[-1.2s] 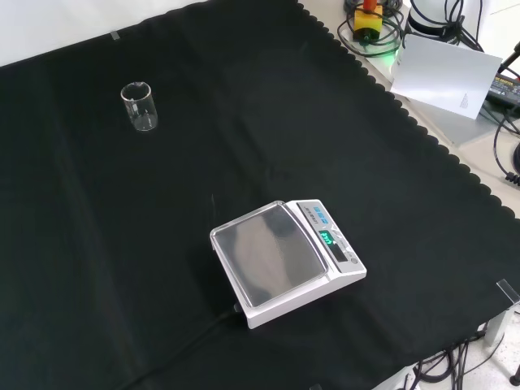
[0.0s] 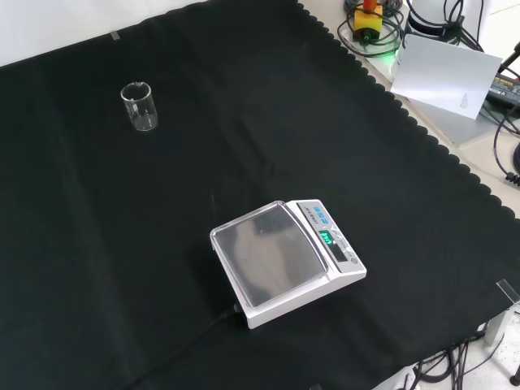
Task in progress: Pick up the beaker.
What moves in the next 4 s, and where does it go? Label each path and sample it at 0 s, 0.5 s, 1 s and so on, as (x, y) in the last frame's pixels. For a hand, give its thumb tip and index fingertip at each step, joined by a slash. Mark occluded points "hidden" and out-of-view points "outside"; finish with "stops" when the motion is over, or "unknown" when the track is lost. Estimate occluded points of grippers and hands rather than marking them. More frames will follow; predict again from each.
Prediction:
white five-fingered robot hand: outside outside (208, 34)/(147, 17) (180, 65)/(115, 39) (168, 87)/(107, 62) (156, 108)/(99, 85) (152, 112)/(96, 91) (152, 119)/(104, 104) (154, 115)/(114, 97)

